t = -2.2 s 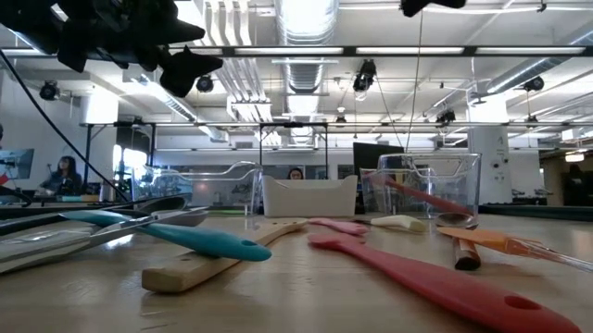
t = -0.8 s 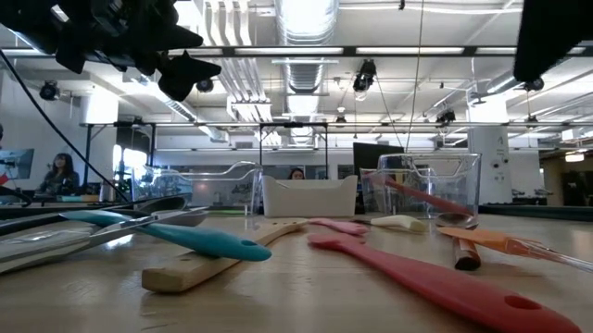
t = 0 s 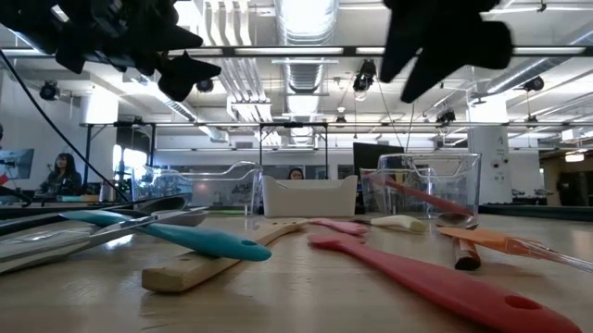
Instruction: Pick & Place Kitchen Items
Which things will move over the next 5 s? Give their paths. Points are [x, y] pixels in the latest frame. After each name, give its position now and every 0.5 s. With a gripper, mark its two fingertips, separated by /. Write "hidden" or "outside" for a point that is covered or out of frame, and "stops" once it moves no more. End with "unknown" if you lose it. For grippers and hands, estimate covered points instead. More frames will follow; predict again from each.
orange silicone brush with clear handle: [522, 248] [522, 248] [522, 248] [522, 248] [522, 247] [528, 241] [535, 197] [484, 51] [389, 22] hidden hidden
metal serving spoon: [461, 239] [461, 239] [461, 239] [461, 239] [459, 239] [446, 238] [420, 233] stops
cream-handled utensil: [391, 223] [391, 223] [391, 223] [391, 223] [391, 223] [389, 223] [378, 224] [372, 224] stops
robot's left gripper: [221, 57]/[205, 27] [217, 67]/[201, 38] [218, 76]/[207, 52] [221, 69]/[209, 46] [221, 69]/[209, 45] [221, 69]/[209, 46] [221, 69]/[209, 46] [222, 67]/[210, 44] [225, 55]/[212, 28] [234, 30]/outside [242, 4]/outside
robot's right gripper: [384, 82]/[403, 99] [408, 117]/[438, 132] [458, 98]/[484, 124] [506, 209]/[531, 222] [537, 307]/[566, 291] [525, 286]/[531, 284] [580, 213]/[581, 212] [425, 42]/[426, 42] [350, 8]/[350, 8] outside outside

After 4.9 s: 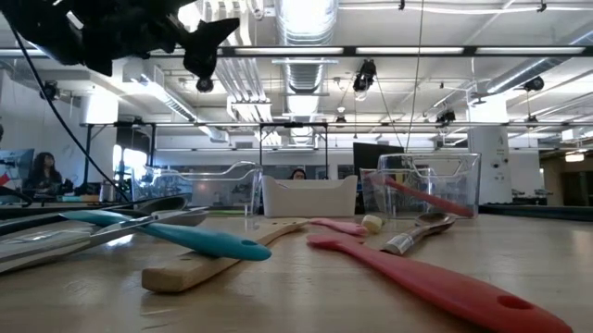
orange silicone brush with clear handle: hidden hidden hidden [228, 18] [229, 34] [231, 50] [216, 71] [210, 106] [208, 145] [205, 184] [204, 202]
robot's left gripper: [241, 8]/outside outside outside outside outside [238, 63]/[238, 62] [194, 66]/[194, 66] [191, 131]/[191, 131] [181, 168]/[181, 168] [186, 181]/[186, 181] [188, 200]/[188, 200]
robot's right gripper: outside outside outside outside [278, 9]/[284, 21] [386, 120]/[393, 121] [394, 137]/[400, 136] [390, 130]/[395, 129] [396, 138]/[400, 136] [387, 128]/[390, 127] [387, 129]/[390, 128]

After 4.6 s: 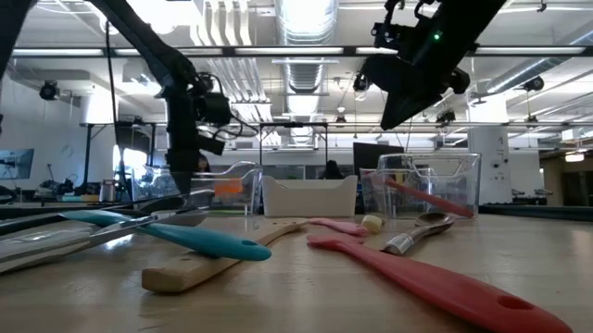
orange silicone brush with clear handle: [205, 191] [204, 204] [204, 209] stops
robot's left gripper: [186, 187]/[186, 187] [190, 197]/[190, 198] [176, 175]/[176, 177] [192, 116]/[193, 117] [189, 58]/[191, 54] [151, 60]/[146, 50] [76, 110]/[64, 102] [54, 153]/[38, 147] [61, 157]/[38, 148] [52, 184]/[21, 183] [51, 210]/[19, 218]

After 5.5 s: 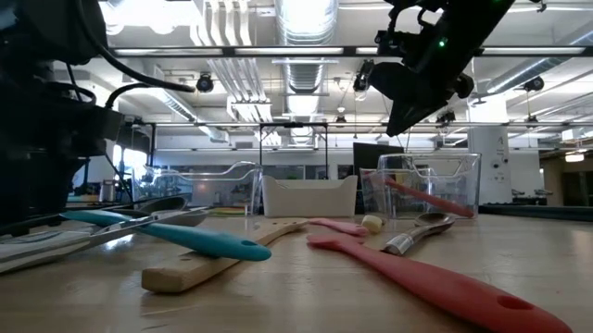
slim grey-blue spatula: [51, 213] [51, 213] [51, 213] [85, 159] [169, 74] [207, 43] [211, 32] [213, 30] [217, 27] stops
robot's left gripper: [56, 210]/[25, 219] [55, 211]/[26, 218] [43, 214]/[38, 215] [47, 156]/[42, 156] [180, 54]/[180, 52] [226, 10]/[224, 6] [227, 12]/[225, 8] outside [233, 5]/outside [235, 8]/[233, 3] [236, 9]/[233, 4]
robot's right gripper: [390, 133]/[393, 132] [390, 133]/[393, 132] [389, 133]/[393, 132] [389, 133]/[393, 132] [381, 125]/[385, 125] [306, 10]/[309, 14] outside outside outside outside/[236, 13] [220, 9]/[239, 26]

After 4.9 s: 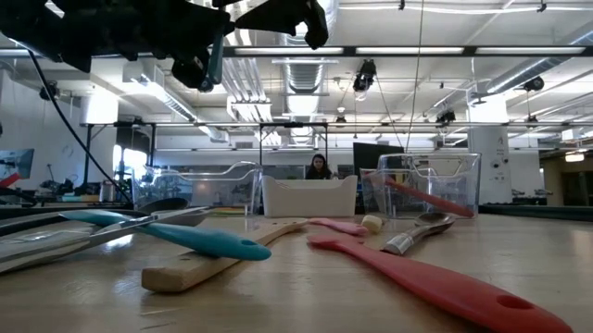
slim grey-blue spatula: [220, 26] [220, 28] [221, 31] [242, 36] [285, 44] [316, 64] [321, 99] [322, 102] [323, 122] [322, 154] [313, 171]
robot's left gripper: [235, 9]/[233, 4] [236, 10]/[233, 5] [236, 14]/[232, 6] [237, 25]/[232, 14] [240, 35]/[226, 6] [240, 38]/[225, 8] [241, 32]/[227, 2] [243, 31]/[232, 4] [246, 32]/[239, 8] [246, 32]/[240, 9] [246, 38]/[241, 17]
robot's right gripper: [219, 6]/[239, 24] [221, 13]/[228, 20] [224, 18]/[225, 19] [237, 28]/[238, 29] [282, 40]/[283, 40] [317, 65]/[319, 66] [320, 104]/[321, 104] [320, 104]/[321, 105] [323, 118]/[323, 118] [313, 142]/[313, 142] [297, 178]/[298, 178]

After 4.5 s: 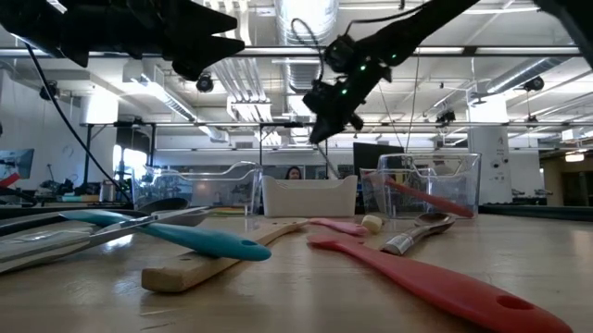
slim grey-blue spatula: [322, 154] [313, 171] [303, 189] [302, 195] stops
robot's left gripper: [246, 32]/[240, 9] [246, 38]/[241, 17] [246, 39]/[240, 18] [246, 40]/[240, 19] stops
robot's right gripper: [313, 142]/[313, 142] [297, 178]/[298, 178] [299, 184]/[303, 184] [293, 164]/[298, 164] [283, 108]/[286, 108] [283, 94]/[285, 95] [283, 94]/[285, 95] [283, 95]/[285, 96] [283, 94]/[285, 94] [277, 67]/[279, 68] [326, 70]/[328, 71]

